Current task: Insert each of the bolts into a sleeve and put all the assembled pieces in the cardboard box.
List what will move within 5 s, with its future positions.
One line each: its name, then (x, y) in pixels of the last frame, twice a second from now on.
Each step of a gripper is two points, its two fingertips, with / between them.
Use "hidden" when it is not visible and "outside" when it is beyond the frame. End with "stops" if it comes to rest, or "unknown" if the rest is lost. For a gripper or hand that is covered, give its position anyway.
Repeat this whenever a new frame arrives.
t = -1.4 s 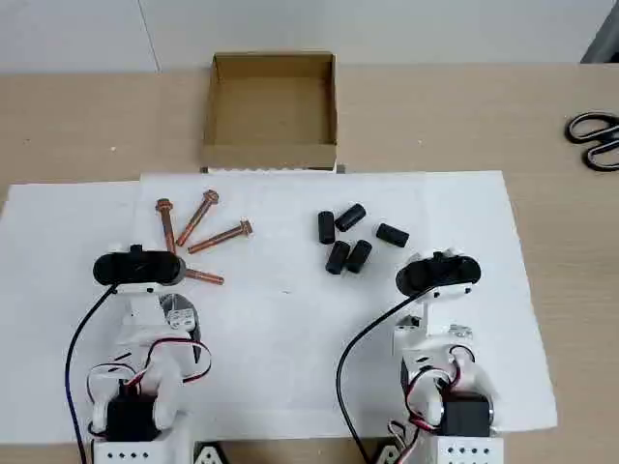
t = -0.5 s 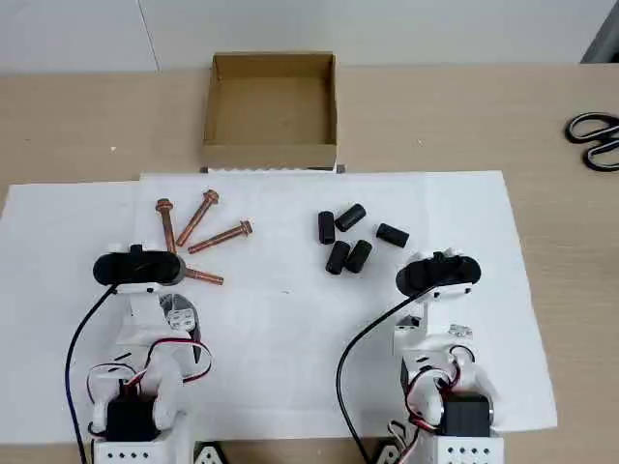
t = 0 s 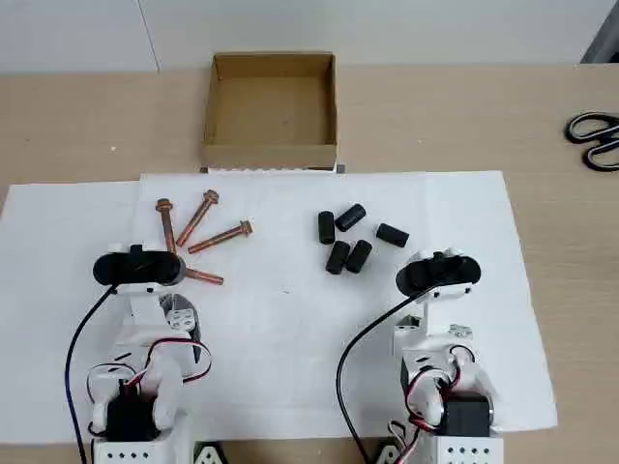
left gripper: (162, 267)/(171, 267) (163, 264)/(172, 264) (164, 260)/(173, 260) (162, 259)/(173, 259) (113, 267)/(123, 266) (99, 264)/(109, 263) (104, 258)/(116, 257) stops
right gripper: (418, 275)/(427, 275) (437, 271)/(446, 271) (457, 268)/(466, 268) (488, 268)/(498, 271) (466, 251)/(476, 253) (438, 244)/(450, 245) (408, 244)/(424, 240) (385, 246)/(404, 235) (384, 248)/(401, 231) (385, 250)/(400, 228) (392, 251)/(405, 231)

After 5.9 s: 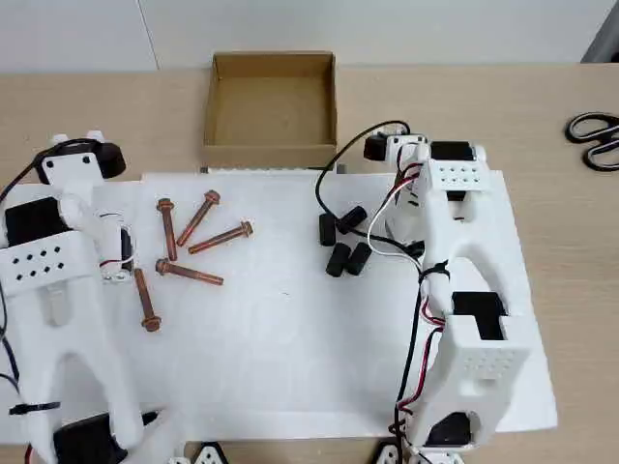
copper bolt: (167, 228) (167, 228) (167, 228) (167, 228) (167, 228) (168, 228) (169, 226) (173, 214) (164, 223) (169, 232) (201, 233)
black sleeve: (414, 248) (436, 254) (456, 265) (460, 280) (459, 282) (459, 282) (460, 281) hidden hidden hidden hidden
left gripper: (105, 258)/(117, 257) (113, 245)/(130, 243) (127, 233)/(150, 230) (146, 226)/(175, 221) (153, 225)/(181, 220) (158, 225)/(182, 220) (161, 222)/(178, 219) (167, 203)/(180, 203) (158, 200)/(172, 201) (159, 212)/(174, 209) (183, 222)/(201, 215)
right gripper: (405, 254)/(414, 238) (428, 261)/(436, 244) (448, 272)/(457, 255) (451, 286)/(461, 270) (451, 288)/(460, 272) (451, 288)/(460, 272) (452, 287)/(461, 271) (454, 280)/(466, 266) (444, 288)/(460, 279) (398, 291)/(415, 282) (331, 288)/(349, 276)

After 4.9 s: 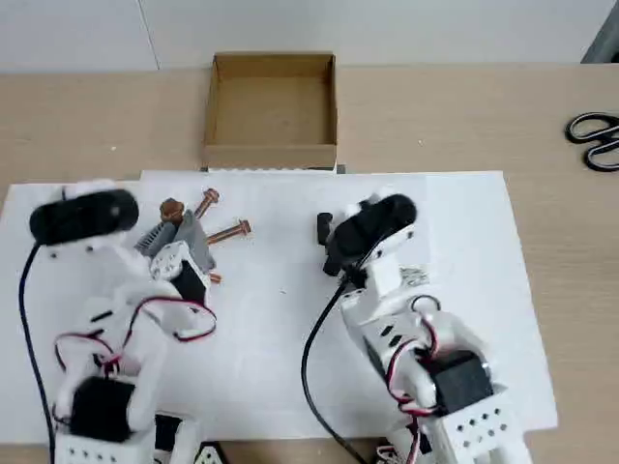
copper bolt: (186, 230) (224, 242) (239, 250) (248, 256) (261, 270) (274, 288) (281, 291) (290, 293) (314, 275) (352, 236) hidden
black sleeve: hidden hidden (284, 300) (284, 298) (283, 296) (280, 294) (282, 293) (290, 295) (314, 276) (351, 238) hidden
left gripper: (170, 219)/(188, 214) (206, 229)/(224, 221) (221, 237)/(239, 227) (232, 242)/(249, 234) (246, 258)/(264, 250) (260, 276)/(285, 273) (247, 270)/(278, 272) (212, 257)/(235, 256) (180, 252)/(195, 250) (159, 258)/(169, 258) (171, 256)/(180, 256)
right gripper: (347, 282)/(365, 272) (299, 298)/(320, 284) (273, 305)/(297, 291) (271, 304)/(296, 288) (270, 302)/(294, 285) (269, 300)/(292, 283) (272, 300)/(294, 283) (280, 302)/(302, 286) (303, 283)/(325, 269) (332, 226)/(354, 214) (302, 133)/(323, 123)

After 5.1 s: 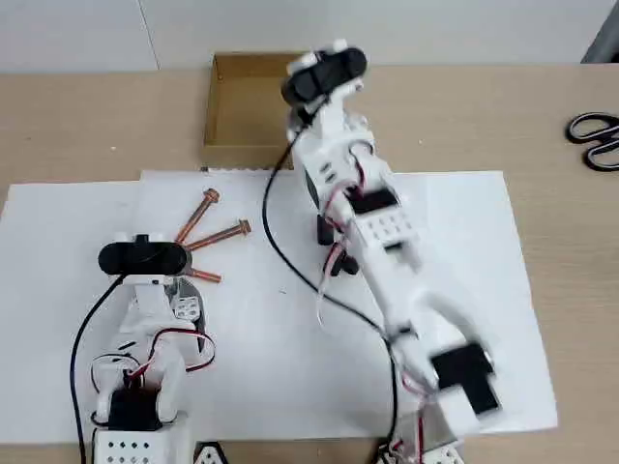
right gripper: (296, 114)/(316, 105) (289, 81)/(309, 74) (304, 110)/(322, 103) (304, 147)/(325, 139) (305, 184)/(329, 176) (302, 208)/(331, 198) (294, 216)/(330, 204) (292, 230)/(331, 217) (293, 237)/(333, 224) (298, 237)/(334, 224) (312, 232)/(334, 224)

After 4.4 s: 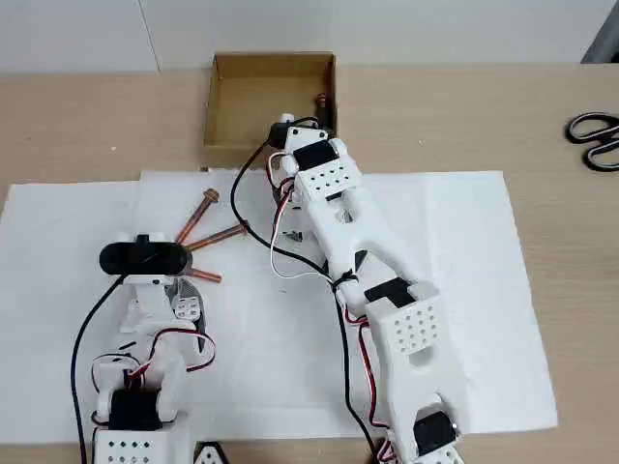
black sleeve: hidden (325, 230) (323, 225) (321, 216) (318, 207) hidden hidden (382, 287) (405, 285) (414, 284) (413, 284)
left gripper: (173, 256)/(182, 256) (173, 256)/(182, 256) (168, 254)/(177, 254) (159, 250)/(169, 250) (151, 246)/(161, 246) (171, 247)/(181, 249) (191, 244)/(203, 248) (208, 232)/(225, 242) (214, 230)/(234, 247) stops
right gripper: (295, 238)/(334, 224) (309, 233)/(334, 224) (313, 226)/(332, 219) (311, 217)/(330, 211) (309, 208)/(328, 202) (331, 242)/(350, 237) (351, 275)/(371, 271) (372, 292)/(393, 289) (395, 290)/(416, 290) (403, 289)/(424, 289) (403, 289)/(424, 289)

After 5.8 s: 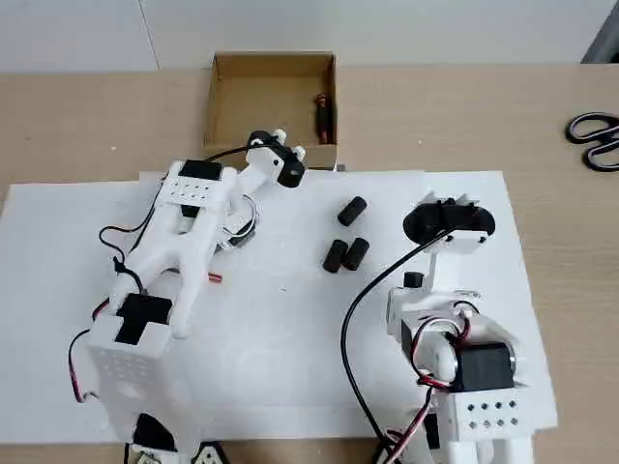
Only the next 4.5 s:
copper bolt: hidden hidden hidden (183, 209) (193, 232) (213, 244) (233, 255) (252, 269) (269, 288) (277, 300)
black sleeve: (413, 284) (418, 279) (426, 278) (430, 284) hidden hidden hidden (278, 300) stops
left gripper: (221, 229)/(229, 241) (215, 203)/(225, 212) (194, 174)/(208, 180) (177, 188)/(194, 191) (180, 213)/(200, 213) (198, 226)/(216, 223) (215, 239)/(233, 233) (234, 254)/(251, 248) (254, 274)/(271, 272) (255, 279)/(288, 286)
right gripper: (402, 289)/(424, 289) (407, 284)/(429, 284) (414, 282)/(438, 279) (401, 287)/(426, 282) (362, 294)/(385, 284) (325, 299)/(348, 286) (287, 304)/(311, 287) (265, 306)/(289, 288) stops

